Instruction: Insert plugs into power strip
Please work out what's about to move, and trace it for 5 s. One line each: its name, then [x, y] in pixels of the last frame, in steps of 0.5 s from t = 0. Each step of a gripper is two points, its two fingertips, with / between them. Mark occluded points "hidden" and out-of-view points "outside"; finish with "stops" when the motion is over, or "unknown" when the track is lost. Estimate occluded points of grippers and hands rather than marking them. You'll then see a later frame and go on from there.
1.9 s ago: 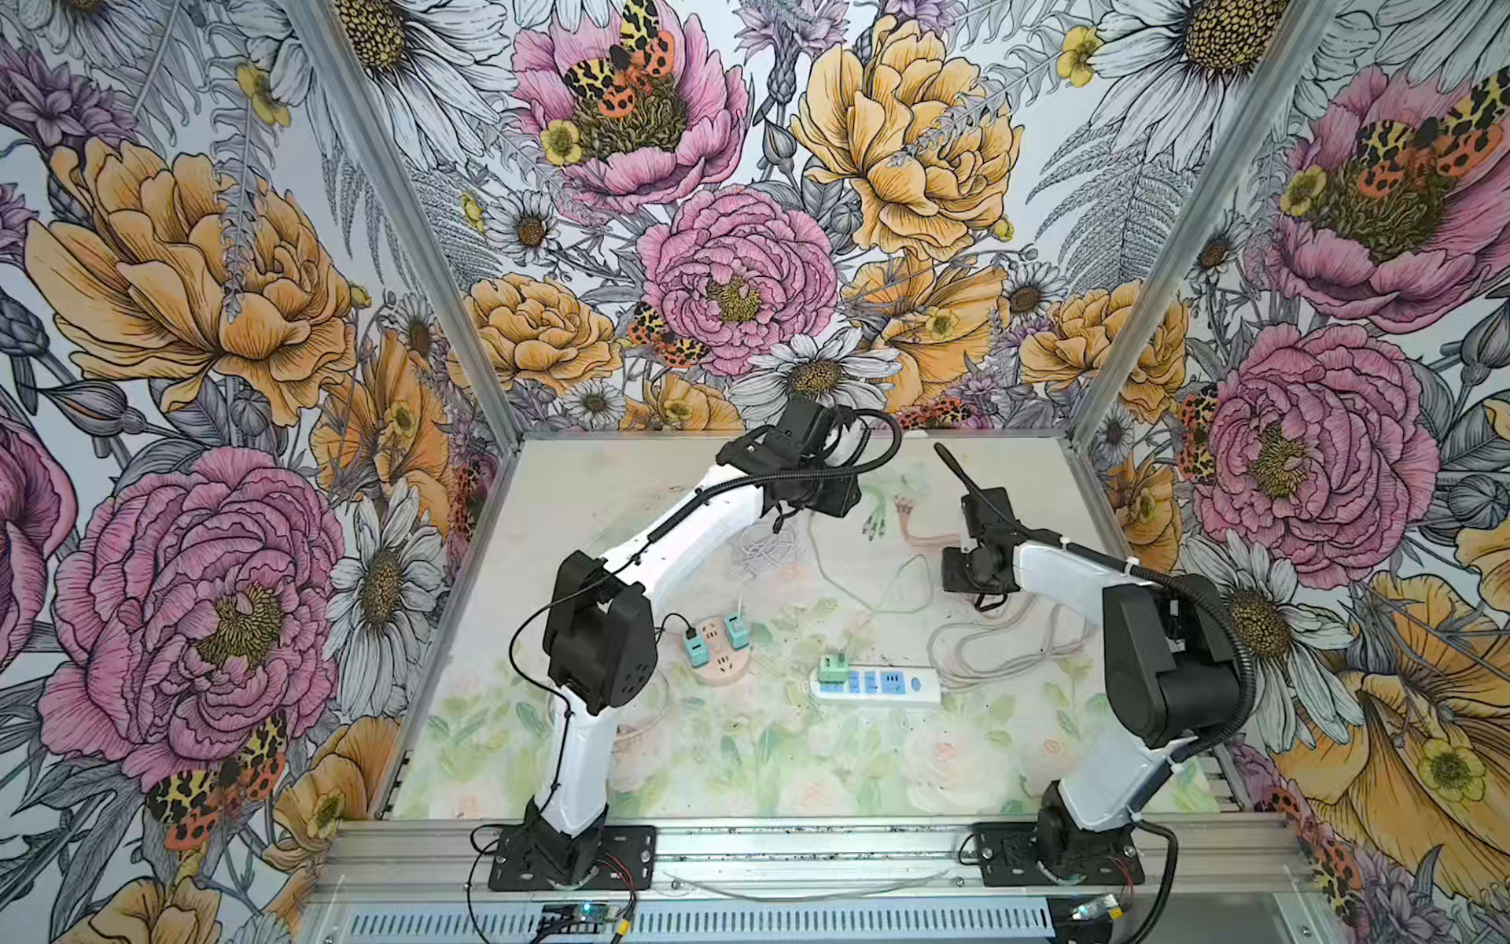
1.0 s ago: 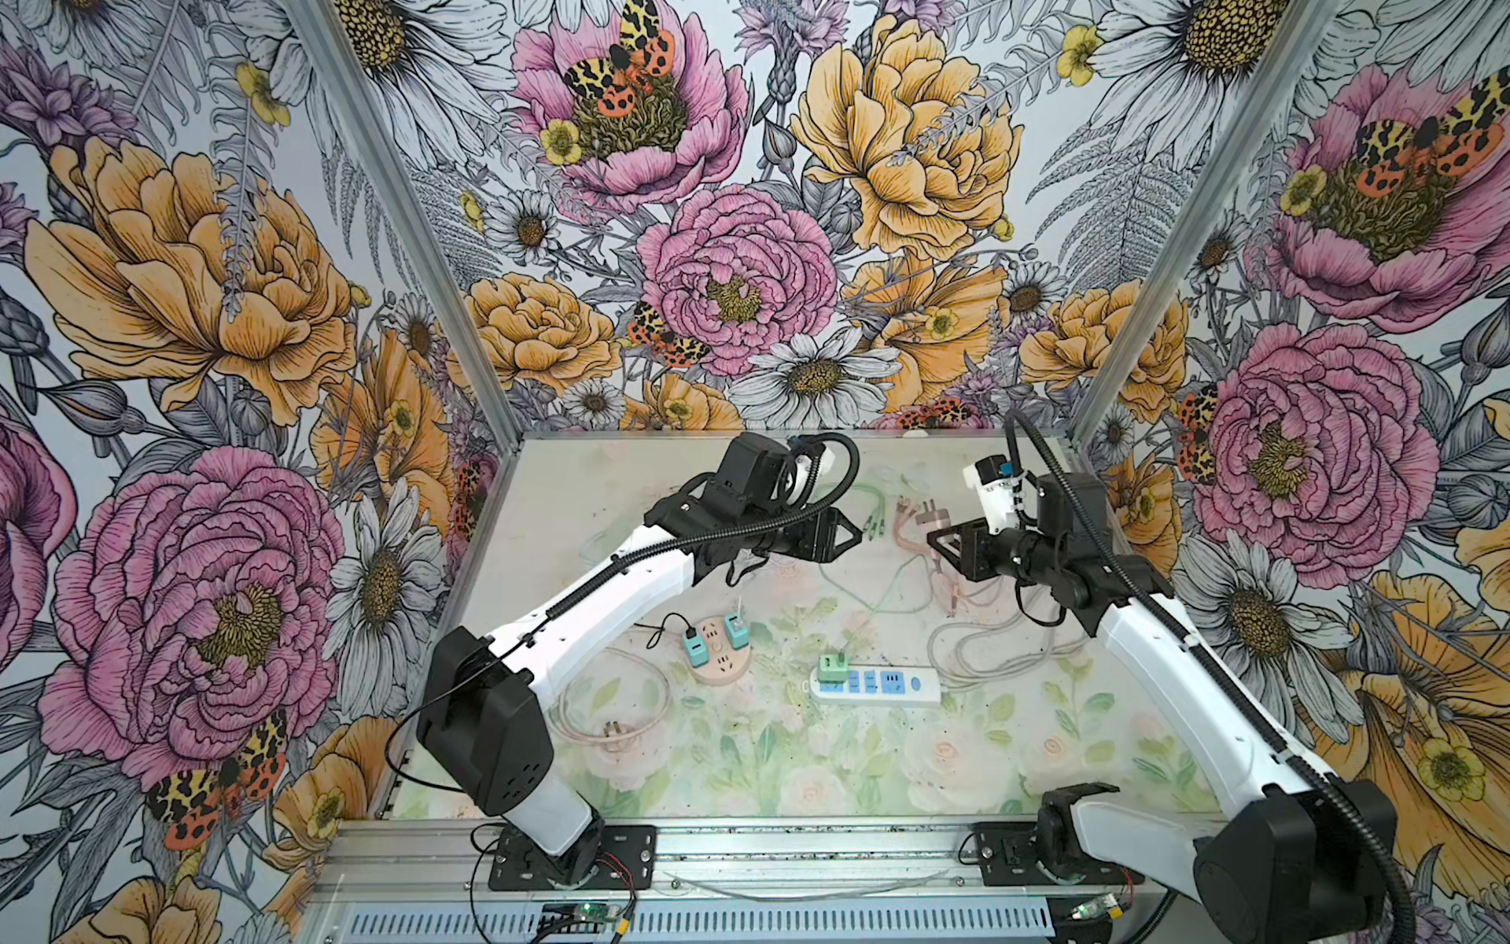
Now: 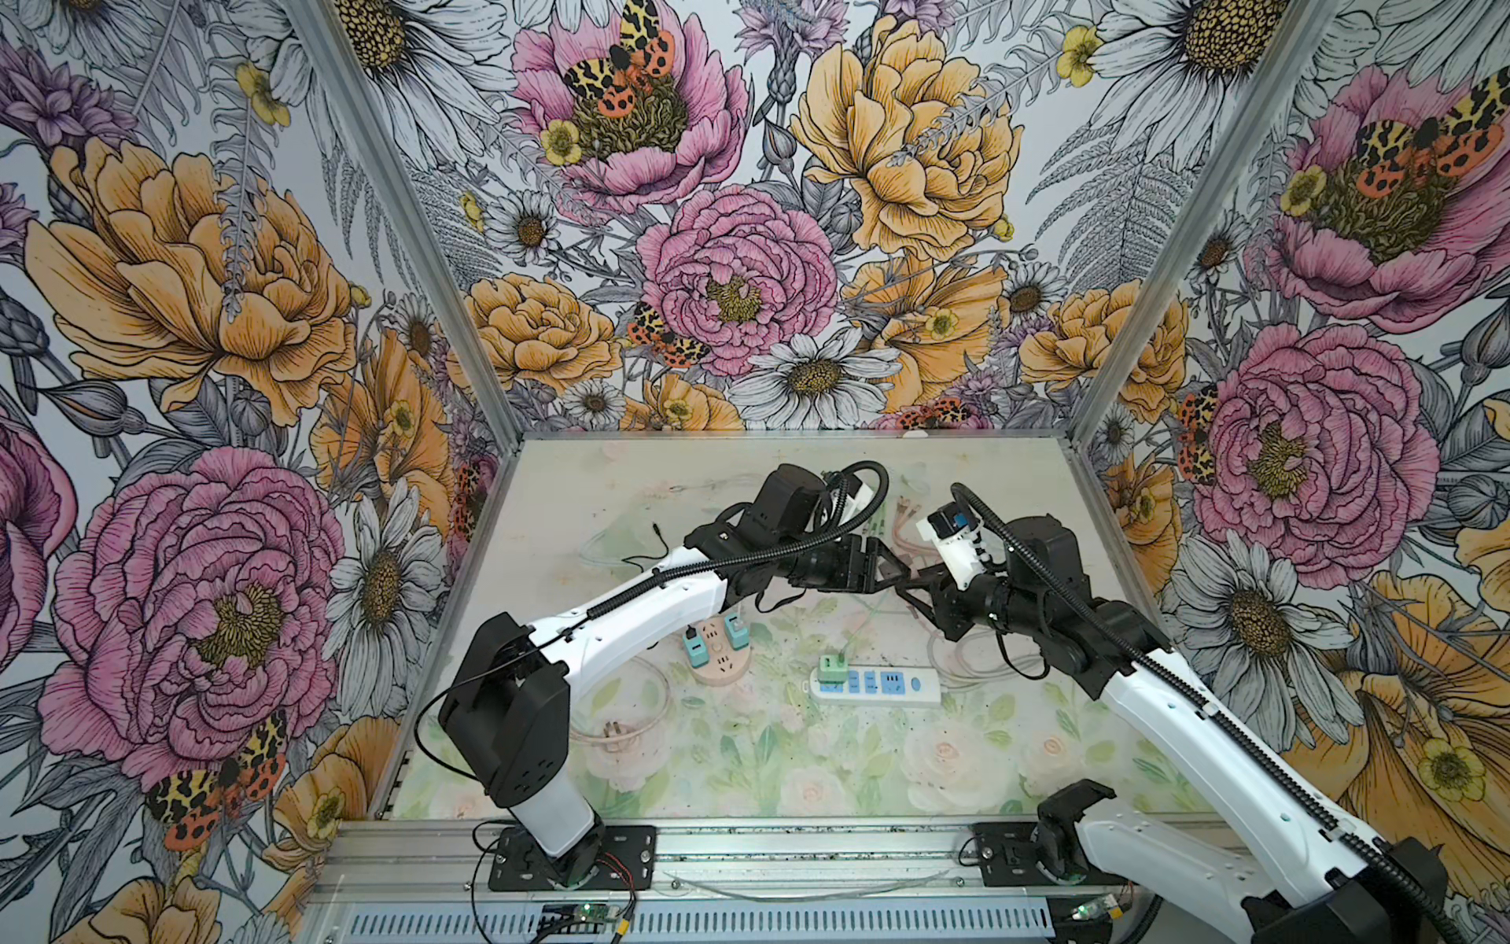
pink plug with cable: [899, 578] [895, 575] [892, 571] [887, 555] [897, 544] [908, 533] [920, 543] [937, 559] [939, 562] [939, 562] [930, 526]
left gripper: [908, 569]/[901, 578] [906, 568]/[900, 576] [904, 566]/[899, 574] [886, 538]/[879, 551] [896, 526]/[885, 546] [906, 514]/[892, 540] [915, 526]/[901, 552] [934, 545]/[922, 569] [937, 545]/[922, 569] [937, 548]/[925, 569] [880, 519]/[875, 529]
right gripper: [894, 588]/[911, 573] [893, 588]/[912, 573] [892, 588]/[913, 573] [904, 575]/[927, 571] [902, 574]/[929, 563] [899, 573]/[932, 555] [908, 564]/[932, 545] [913, 564]/[944, 550] [915, 566]/[944, 548] [922, 571]/[946, 555] [915, 533]/[944, 526]

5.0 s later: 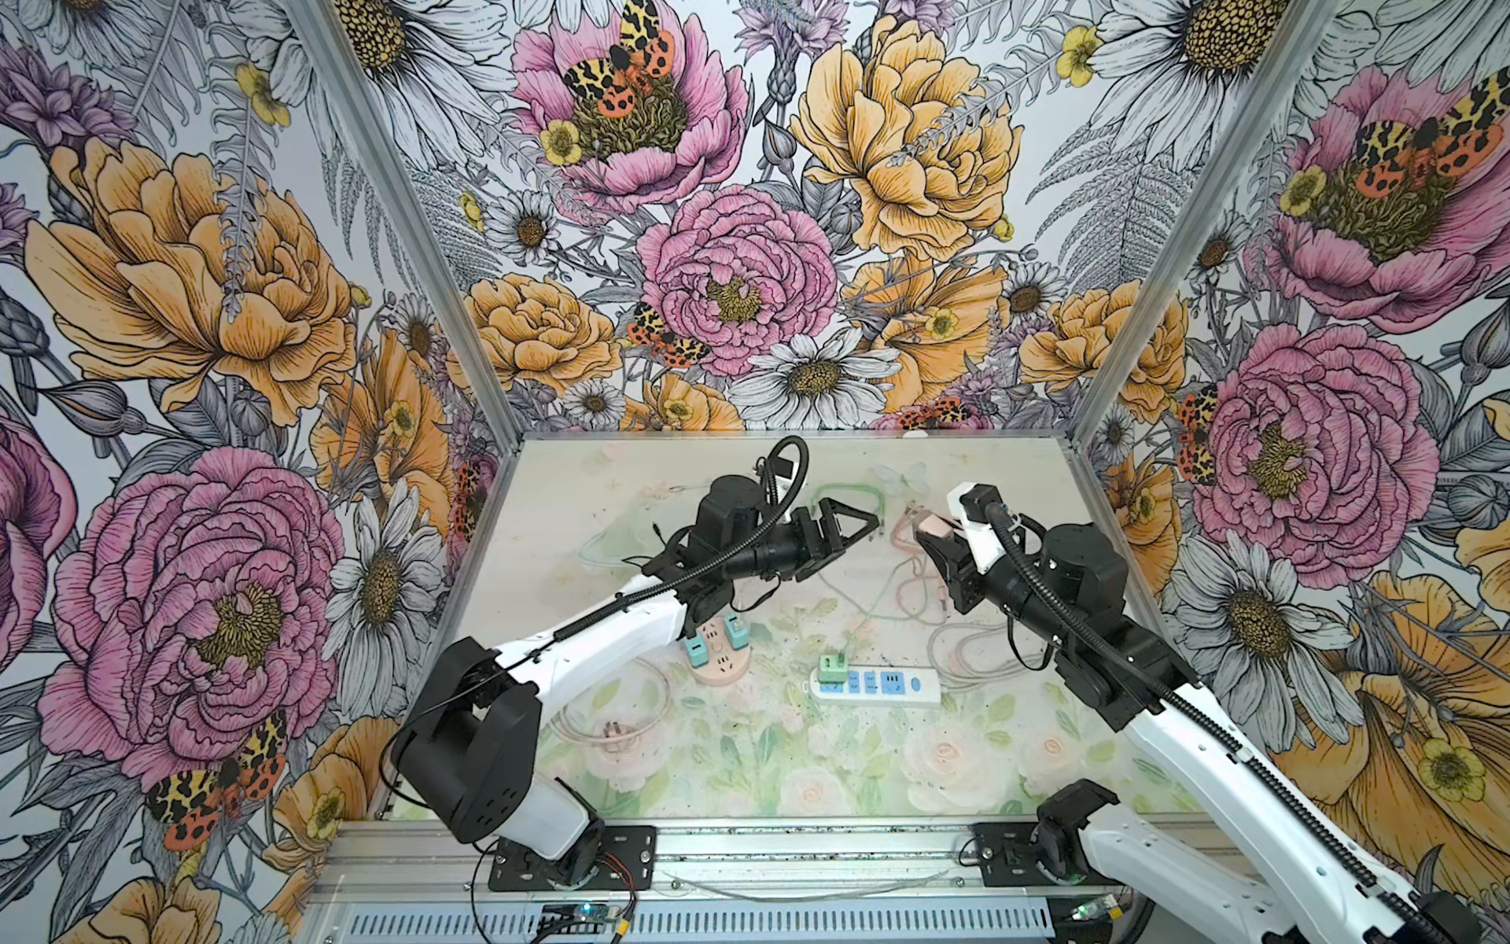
pink plug with cable: [930, 526] [920, 599] [912, 643] [906, 657] [901, 666] [898, 668] [897, 670] hidden hidden hidden hidden
left gripper: [880, 519]/[875, 529] [828, 533]/[828, 543] [832, 537]/[830, 547] [829, 535]/[827, 542] [827, 533]/[824, 540] [824, 535]/[822, 542] [823, 536]/[821, 543] [823, 536]/[821, 543] [830, 534]/[827, 541] [844, 536]/[841, 545] [845, 529]/[842, 538]
right gripper: [915, 533]/[944, 526] [913, 614]/[934, 597] [907, 656]/[921, 638] [901, 670]/[915, 654] [893, 675]/[910, 664] [888, 676]/[907, 667] [887, 680]/[906, 670] [885, 680]/[906, 670] [885, 684]/[904, 672] [887, 691]/[901, 677] [904, 720]/[918, 703]

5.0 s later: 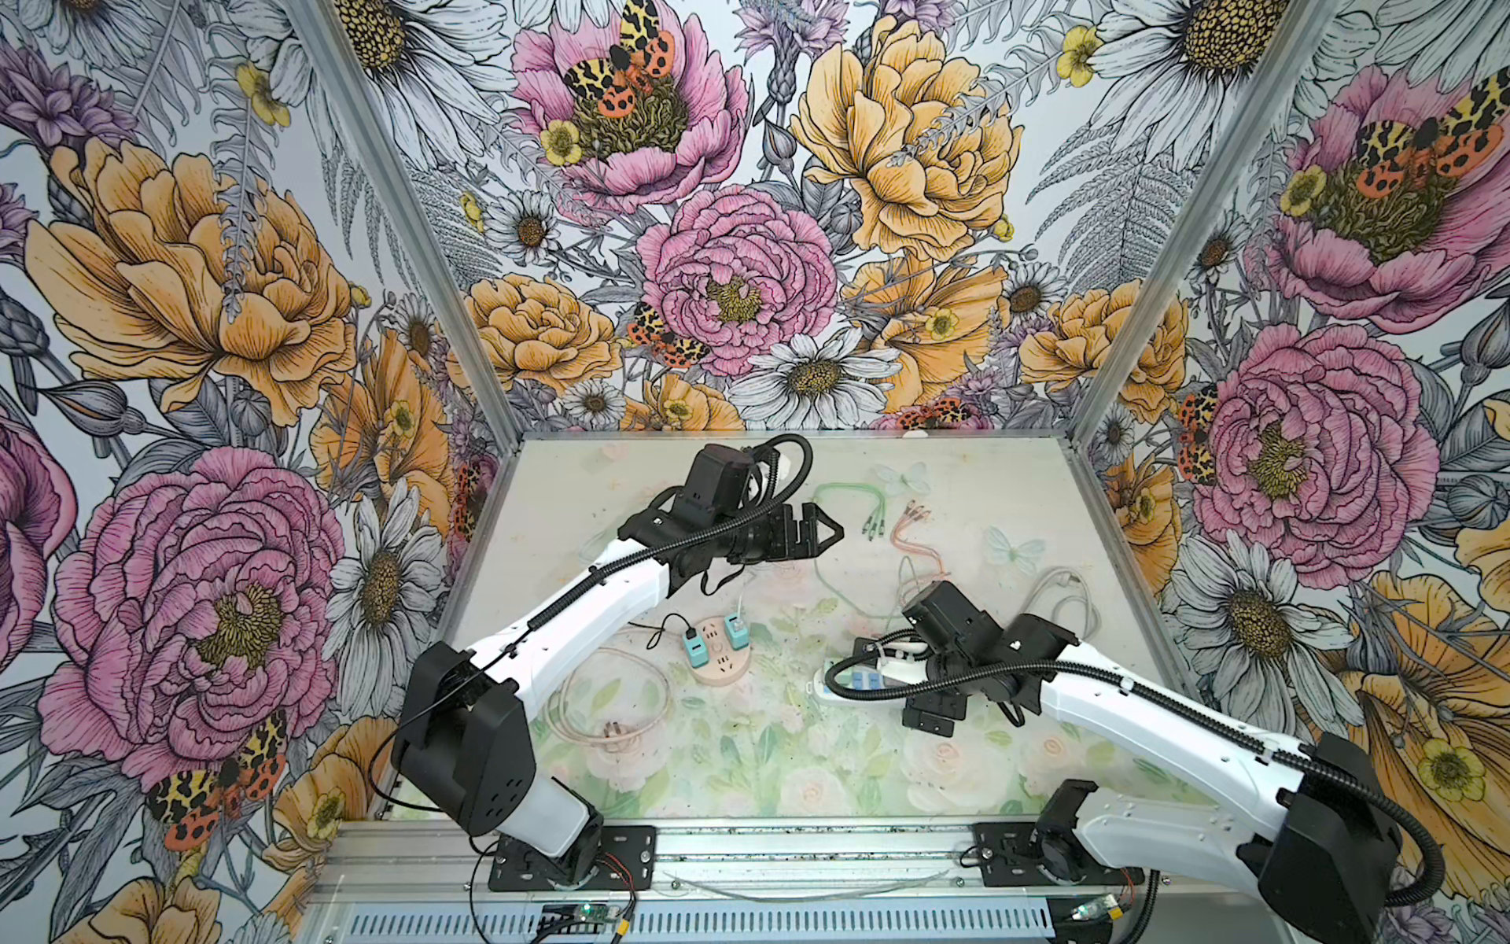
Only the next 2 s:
left gripper: [845, 529]/[842, 538] [705, 534]/[704, 552] [613, 560]/[632, 585] [585, 555]/[630, 565] [583, 557]/[630, 558]
right gripper: [904, 720]/[918, 703] [962, 644]/[960, 606] [974, 624]/[973, 579] [973, 609]/[976, 564] [974, 591]/[981, 548]

